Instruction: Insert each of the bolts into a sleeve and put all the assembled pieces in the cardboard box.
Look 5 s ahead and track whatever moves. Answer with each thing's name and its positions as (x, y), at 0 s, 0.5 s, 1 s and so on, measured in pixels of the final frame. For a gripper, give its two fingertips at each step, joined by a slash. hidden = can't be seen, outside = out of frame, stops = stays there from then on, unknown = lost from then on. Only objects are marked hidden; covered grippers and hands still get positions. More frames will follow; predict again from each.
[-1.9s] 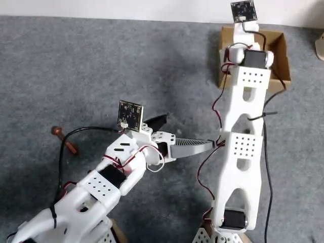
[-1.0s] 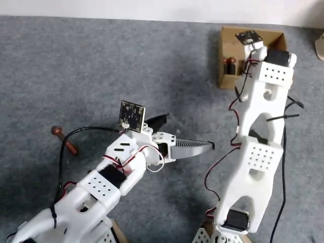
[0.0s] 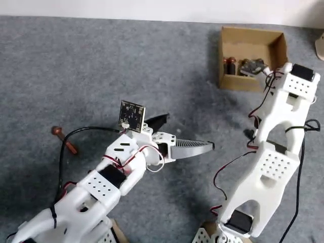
black sleeve: (249, 134) (248, 134) (246, 137) (245, 137) (241, 131) (241, 117) (240, 114) (234, 120) (229, 124) (228, 125) (224, 130)
left gripper: (169, 115)/(214, 146) (169, 115)/(214, 146) (169, 115)/(214, 146) (169, 115)/(214, 146) (169, 115)/(214, 146) (169, 115)/(214, 146) (169, 113)/(215, 144) (142, 113)/(193, 128) (103, 114)/(158, 106) (89, 114)/(144, 100) (70, 114)/(123, 94)
right gripper: (255, 125)/(268, 128) (249, 133)/(262, 136) (244, 136)/(254, 140) (242, 134)/(251, 139) (238, 128)/(247, 132) (237, 109)/(246, 114) (235, 104)/(245, 110) (230, 112)/(239, 117) (224, 118)/(234, 122) (223, 119)/(232, 123) (220, 125)/(229, 129)

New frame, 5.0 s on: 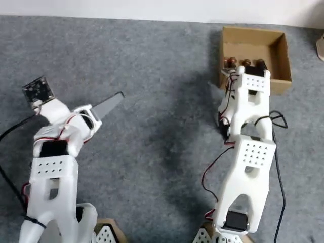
copper bolt: hidden (64, 140) (64, 140) (64, 140) (64, 140) (64, 140) (62, 134) (61, 126) (67, 112) (88, 104) (114, 90)
black sleeve: (224, 130) (230, 120) hidden (198, 131) (193, 134) (186, 139) (186, 138) (185, 138) (185, 138) (180, 138) (160, 136)
left gripper: (70, 114)/(123, 94) (59, 118)/(110, 94) (53, 127)/(86, 104) (52, 135)/(71, 115) (55, 137)/(69, 124) (57, 138)/(64, 133) (55, 132)/(61, 127) (54, 124)/(60, 119) (60, 109)/(66, 105) (81, 96)/(88, 93) (104, 79)/(112, 76)
right gripper: (220, 125)/(229, 129) (222, 111)/(234, 116) (213, 124)/(225, 126) (200, 132)/(210, 129) (188, 135)/(198, 131) (181, 140)/(190, 136) (181, 140)/(190, 135) (181, 140)/(190, 135) (181, 140)/(190, 135) (176, 139)/(185, 134) (155, 137)/(165, 132)

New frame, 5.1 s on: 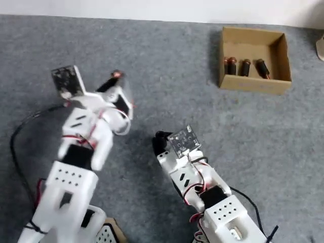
copper bolt: (125, 90) (143, 99) (149, 108) (151, 109) (153, 109) (154, 112) (154, 115) stops
left gripper: (115, 78)/(123, 75) (136, 88)/(144, 85) (142, 97)/(150, 94) (143, 98)/(152, 95) (145, 98)/(154, 96) (146, 101)/(155, 98) (147, 103)/(156, 100) (147, 103)/(155, 100) (148, 104)/(157, 102) (150, 107)/(170, 110) (150, 111)/(186, 120)
right gripper: (155, 138)/(165, 133) (155, 137)/(165, 132) (154, 129)/(163, 124) (156, 130)/(165, 124) (158, 130)/(167, 124) (158, 131)/(168, 125) (158, 131)/(168, 125) (157, 132)/(166, 126) stops

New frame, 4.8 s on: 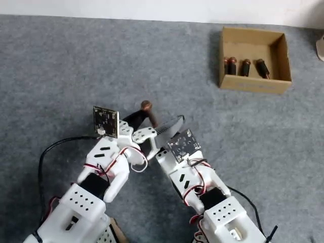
copper bolt: (152, 118) (158, 114) (162, 110) (167, 105) (172, 101) (166, 103) (165, 103) (168, 110) (167, 120) (161, 138) (169, 153)
black sleeve: (159, 136) (165, 134) (172, 130) (175, 128) (180, 125) (174, 127) (174, 127) (176, 125) (175, 128) (171, 138) hidden
left gripper: (147, 109)/(183, 117) (154, 113)/(189, 123) (157, 114)/(192, 125) (154, 112)/(189, 122) (148, 108)/(183, 117) (148, 105)/(183, 110) (147, 101)/(181, 100) (148, 98)/(165, 100) (143, 94)/(149, 98) (128, 88)/(133, 92) (128, 88)/(133, 92)
right gripper: (153, 134)/(163, 129) (159, 132)/(169, 126) (166, 128)/(175, 123) (169, 126)/(179, 121) (174, 123)/(184, 118) (167, 125)/(178, 120) (167, 125)/(178, 120) (169, 122)/(179, 118) (168, 125)/(178, 120) (164, 136)/(174, 130) (180, 164)/(189, 159)

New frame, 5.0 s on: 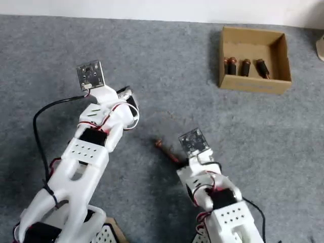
right gripper: (180, 164)/(189, 159) (193, 181)/(202, 177) (197, 187)/(206, 183) (201, 194)/(209, 190) (201, 200)/(210, 196) (203, 203)/(211, 199) (202, 196)/(211, 192) (203, 184)/(212, 181) (203, 174)/(213, 171) (203, 168)/(212, 165) (201, 164)/(210, 161)

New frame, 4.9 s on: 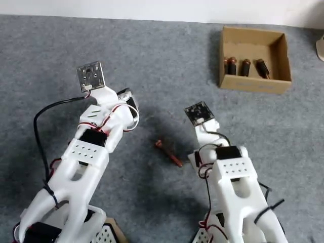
copper bolt: (169, 153) (169, 153) (169, 153) (169, 153) (169, 153) (169, 153) (169, 153) (169, 153) (179, 162) stops
left gripper: (128, 89)/(132, 93) (128, 89)/(132, 93) (128, 95)/(132, 99) (128, 126)/(134, 126) (131, 141)/(137, 139) (137, 148)/(144, 142) (144, 148)/(157, 137) (151, 149)/(164, 139) (167, 159)/(177, 151) (166, 159)/(175, 153) (168, 161)/(175, 154)
right gripper: (201, 164)/(211, 160) (201, 164)/(210, 161) (200, 165)/(209, 162) (198, 164)/(207, 161) (201, 160)/(210, 157) (203, 159)/(212, 157) (203, 160)/(212, 157) (203, 160)/(212, 157) (203, 160)/(212, 157) (203, 160)/(212, 157) (212, 158)/(221, 156)

